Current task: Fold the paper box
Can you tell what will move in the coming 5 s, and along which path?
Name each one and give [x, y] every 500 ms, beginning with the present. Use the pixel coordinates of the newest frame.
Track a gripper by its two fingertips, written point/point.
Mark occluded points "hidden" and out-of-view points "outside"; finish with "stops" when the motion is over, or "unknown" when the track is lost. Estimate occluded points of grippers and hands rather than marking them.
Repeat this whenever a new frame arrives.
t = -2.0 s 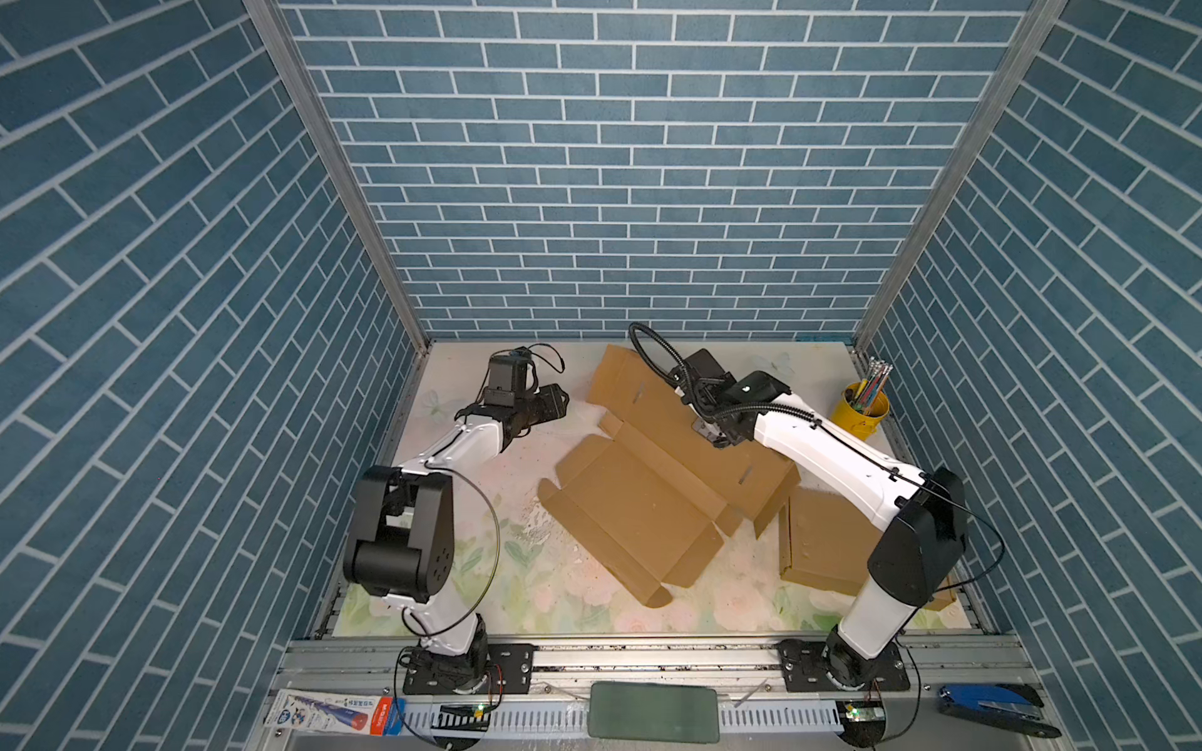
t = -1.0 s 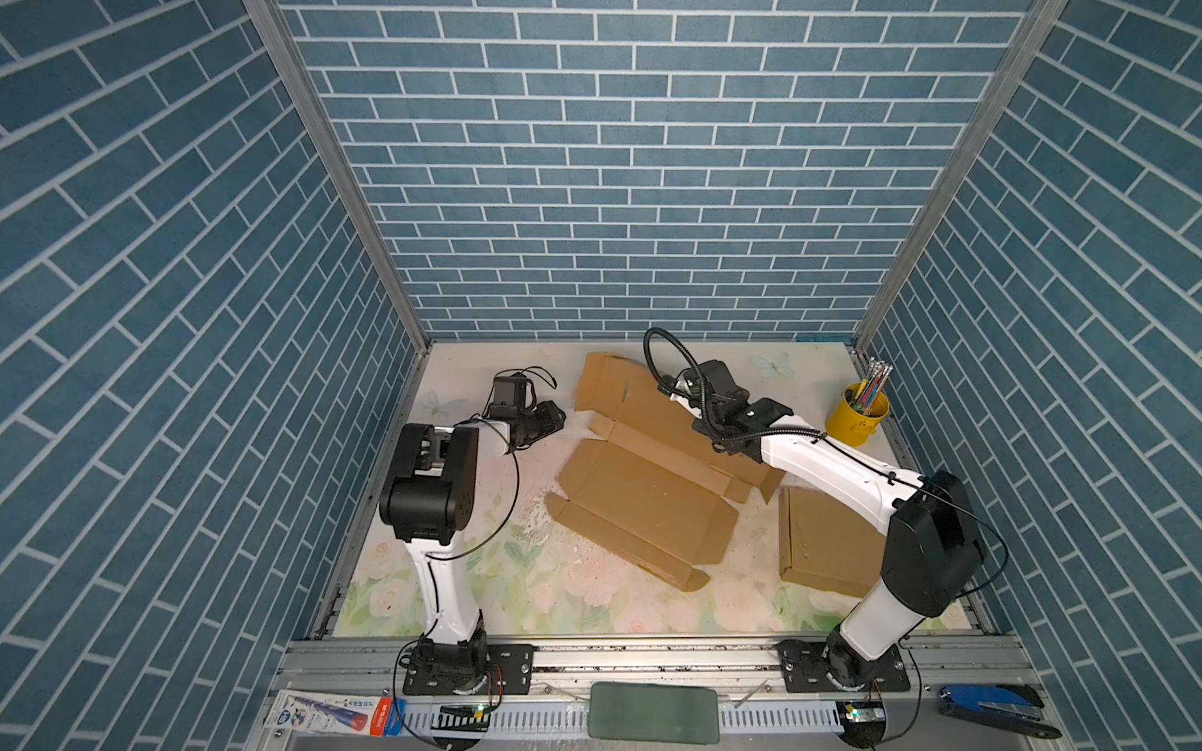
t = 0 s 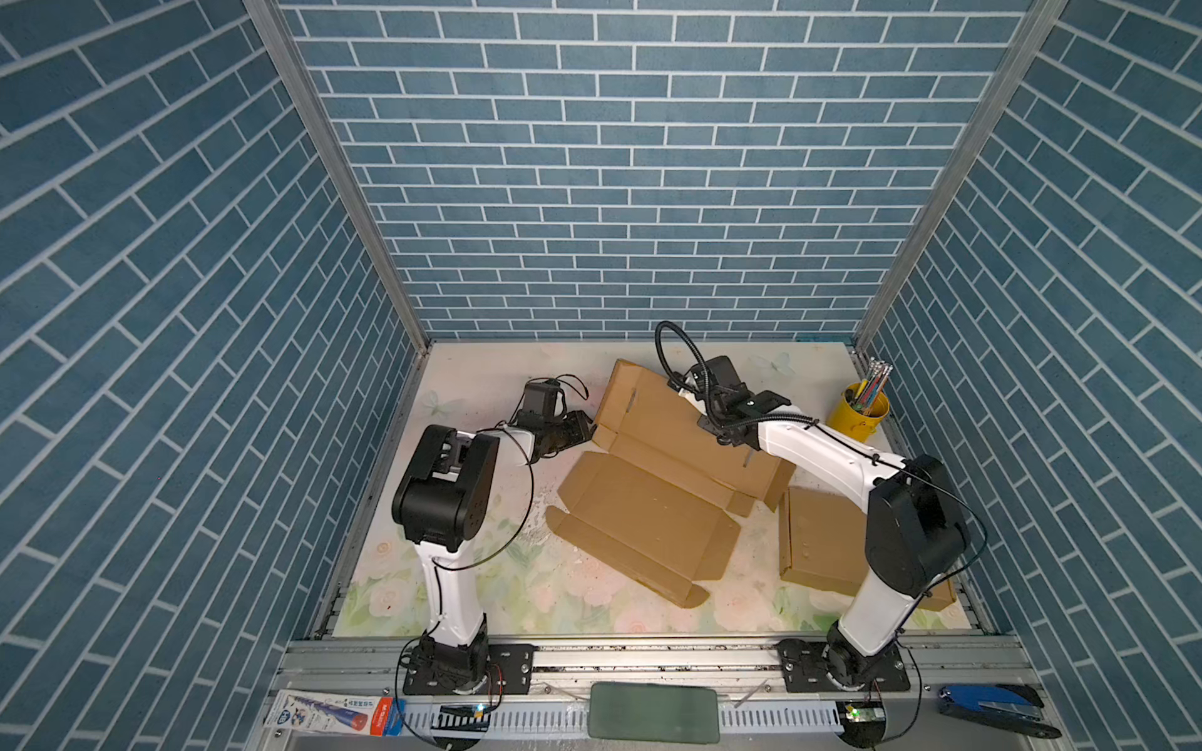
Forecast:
robot's left gripper: [579, 431]/[596, 425] [538, 409]/[556, 401] [519, 385]/[540, 377] [590, 363]/[622, 366] [607, 386]/[632, 387] [599, 378]/[626, 378] [595, 383]/[622, 383] [610, 395]/[630, 391] [532, 365]/[555, 359] [549, 402]/[571, 399] [576, 413]/[594, 418]
robot's right gripper: [720, 402]/[721, 401] [706, 390]/[707, 389] [696, 399]/[696, 398] stops

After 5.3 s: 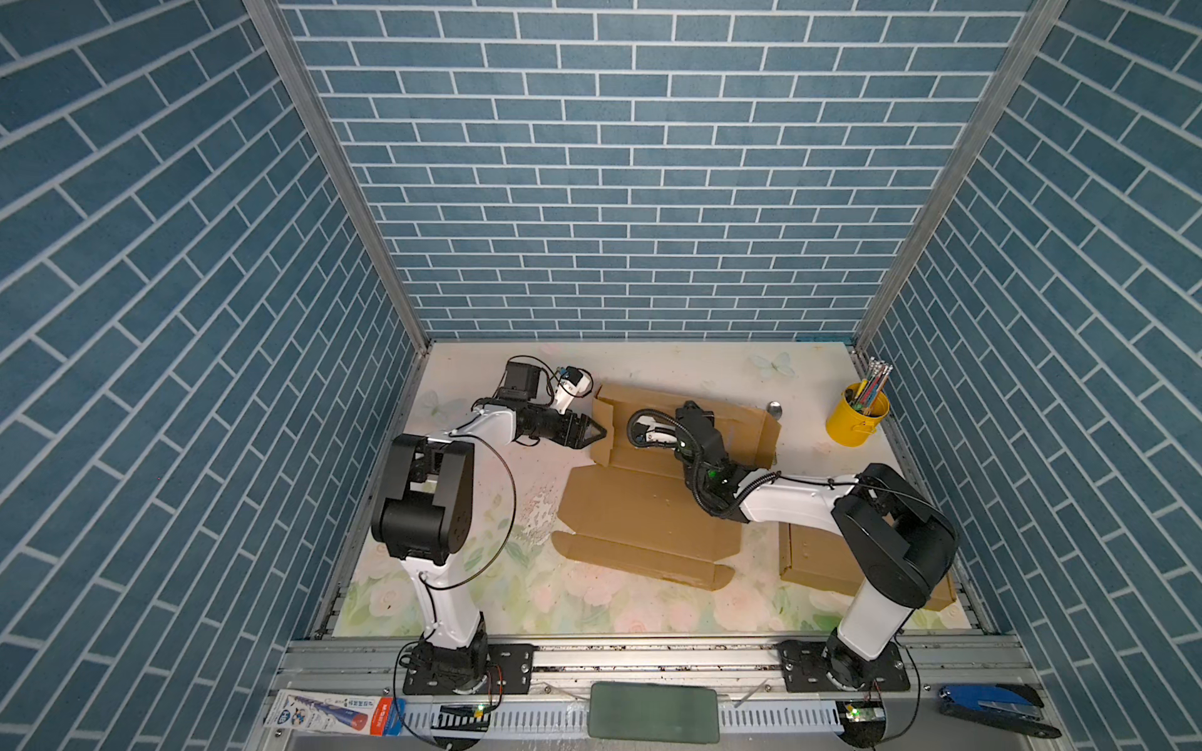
brown cardboard box: [663, 488] [658, 486] [654, 484] [648, 483] [640, 484] [642, 499] stops
robot's left gripper: [586, 425]/[605, 433] [600, 423]/[617, 431] [594, 420]/[602, 423] [582, 422]/[584, 422] [569, 428]/[571, 428] [570, 439]/[572, 440] stops
robot's right gripper: [689, 404]/[689, 403] [691, 407]/[691, 406] [690, 408]/[690, 407] [689, 414]/[698, 395] [765, 397]/[789, 394] [730, 395]/[749, 403] [709, 413]/[733, 422] [696, 412]/[704, 418] [741, 415]/[751, 422] [729, 484]/[730, 484] [718, 466]/[719, 466]

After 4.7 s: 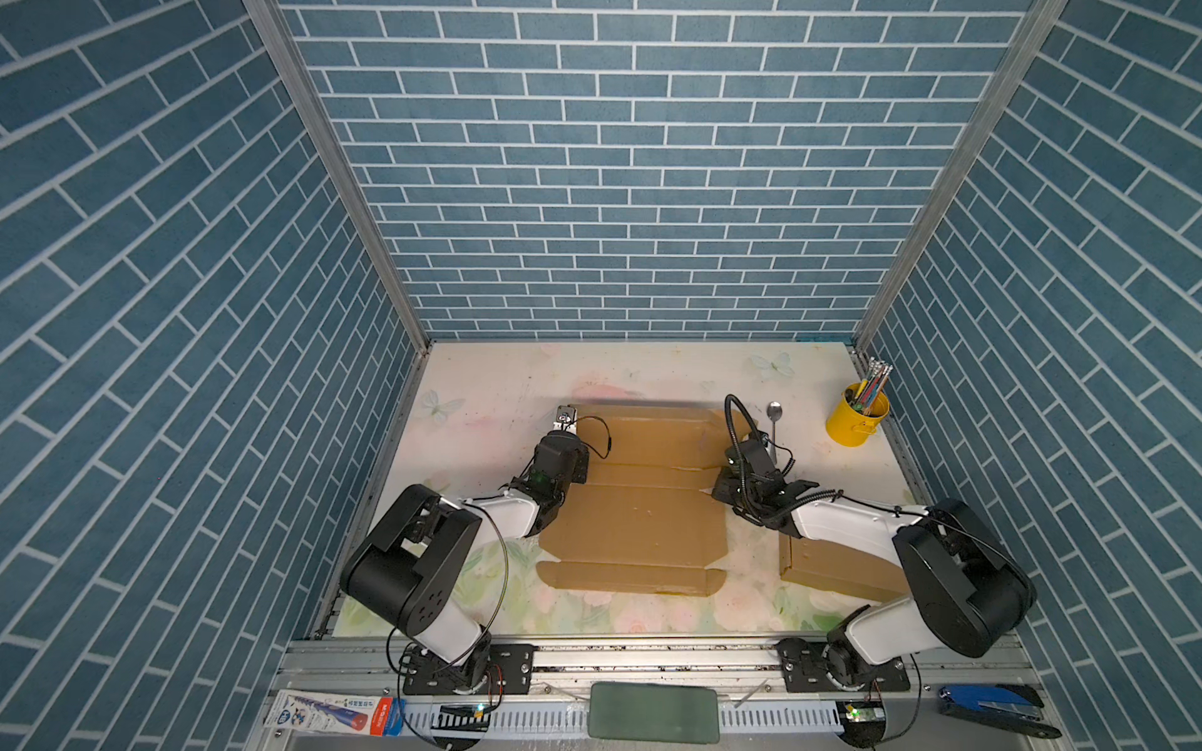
brown cardboard box: [640, 501] [643, 501] [643, 501] [639, 502] [639, 501] [648, 490] [652, 484] [671, 492] [691, 499] [681, 512] [671, 508]
robot's left gripper: [569, 443]/[571, 443] [571, 441]/[573, 442] [574, 441]/[576, 441] [574, 440]/[576, 440] [574, 440]/[576, 440] [575, 440]/[577, 440] [575, 437]/[577, 438] [567, 448]/[576, 448] [547, 466]/[585, 464] [586, 450]/[616, 452] [600, 466]/[613, 466]
robot's right gripper: [725, 481]/[725, 482] [761, 438]/[764, 439] [749, 432]/[759, 437] [717, 439]/[726, 440] [707, 463]/[720, 462] [697, 444]/[711, 442] [710, 427]/[711, 427] [710, 420]/[711, 419] [705, 424]/[706, 423] [692, 439]/[693, 438] [681, 445]/[691, 435]

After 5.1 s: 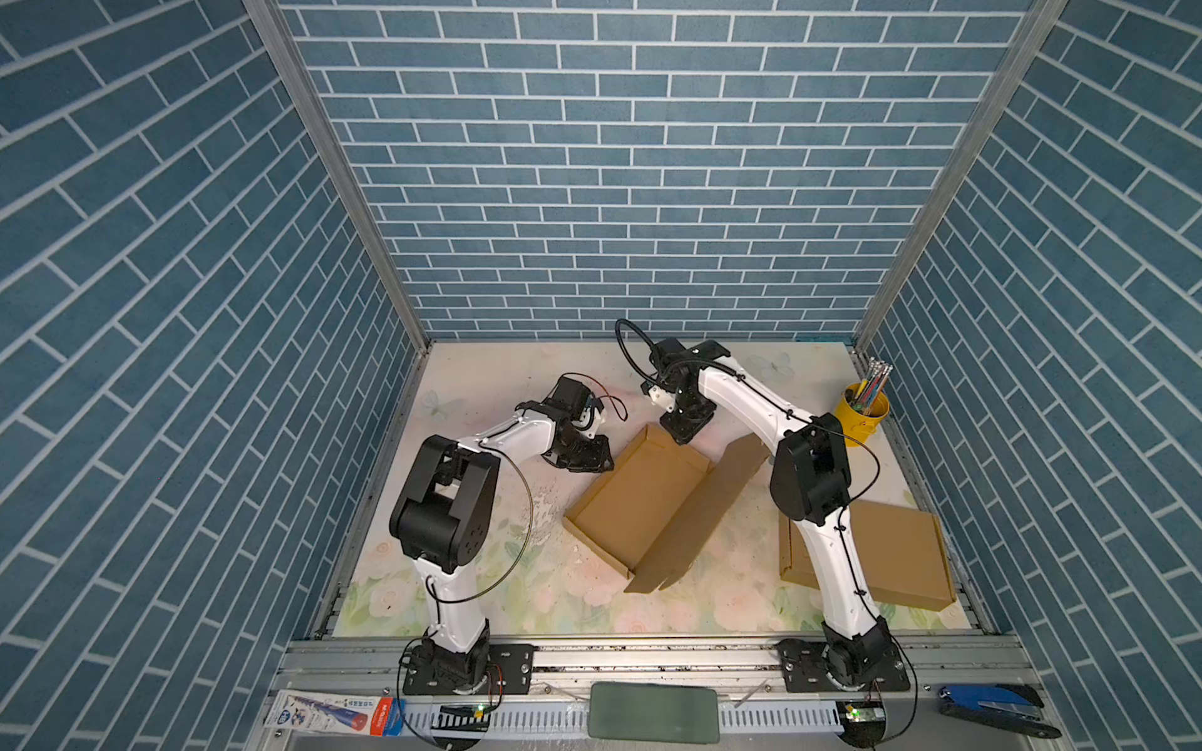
brown cardboard box: [669, 507] [686, 481] [667, 443] [670, 434] [672, 449] [665, 451] [663, 447] [664, 433] stops
robot's left gripper: [600, 467]/[613, 467] [606, 475]/[607, 475] [590, 485]/[590, 485] [598, 483]/[600, 482] [559, 467]/[583, 450] [496, 412]/[537, 395] [519, 370]/[550, 365] [530, 394]/[560, 404] [566, 374]/[586, 386] [588, 378]/[598, 385] [595, 383]/[596, 383]
robot's right gripper: [678, 442]/[691, 429] [695, 350]/[717, 342] [729, 360]/[763, 360] [700, 393]/[720, 391] [706, 404]/[707, 403] [690, 406]/[690, 405] [692, 412]/[702, 384] [765, 388]/[791, 369] [748, 398]/[766, 390] [741, 394]/[750, 390] [738, 391]/[738, 391]

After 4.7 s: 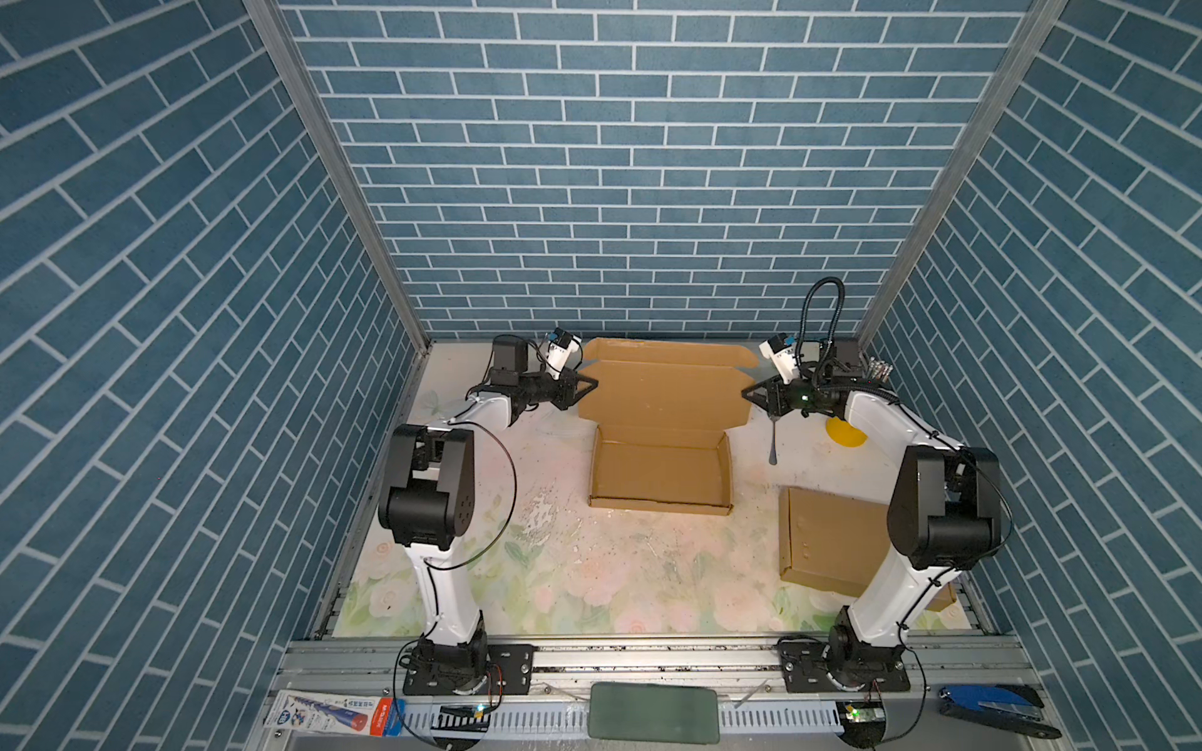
brown cardboard box: [663, 426] [661, 424] [659, 425] [662, 432] [670, 440] [678, 443] [683, 444] [688, 448] [693, 452] [680, 452] [669, 457]
robot's left gripper: [591, 378]/[597, 382] [593, 385]/[593, 385] [594, 388]/[595, 388] [594, 400]/[595, 400] [599, 408]/[600, 408] [606, 393]/[607, 393] [613, 402]/[614, 402] [622, 409]/[623, 409] [626, 421]/[627, 422] [603, 419]/[604, 419] [602, 431]/[603, 431]
robot's right gripper: [742, 393]/[746, 391] [735, 393]/[736, 393] [726, 404]/[726, 403] [725, 416]/[725, 416] [728, 432]/[729, 432] [734, 432]/[735, 432] [739, 432]/[740, 432] [745, 435]/[745, 435] [750, 439]/[750, 439] [728, 436]/[729, 436] [710, 455]/[715, 454]

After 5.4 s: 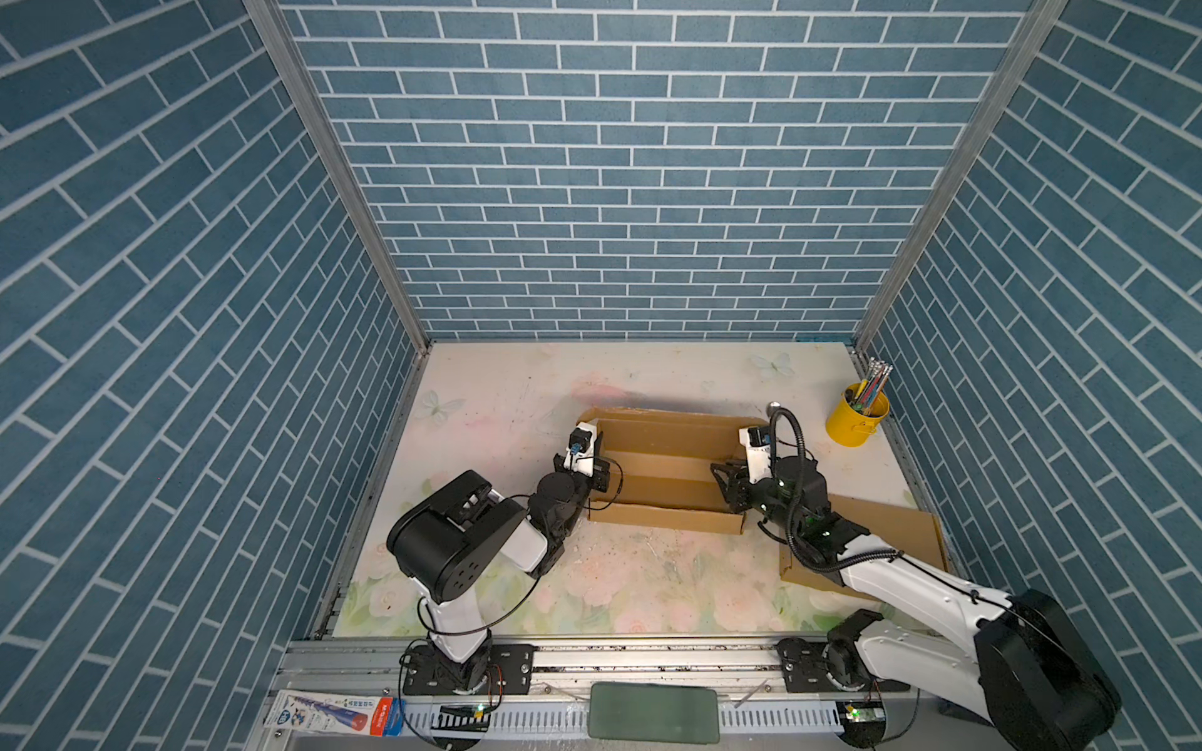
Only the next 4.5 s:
robot's left gripper: [601, 435]/[602, 435] [600, 436]/[601, 436] [601, 437]/[601, 437] [600, 438]/[601, 438] [596, 444]/[597, 445] [567, 460]/[581, 464] [537, 424]/[564, 428] [588, 411]/[607, 417] [626, 434]/[638, 438] [624, 443]/[636, 447]
robot's right gripper: [713, 466]/[727, 462] [733, 476]/[754, 462] [689, 423]/[709, 399] [675, 433]/[681, 422] [671, 444]/[671, 443] [669, 463]/[670, 463] [660, 494]/[663, 488] [651, 504]/[666, 483] [681, 463]/[696, 458] [686, 471]/[700, 471]

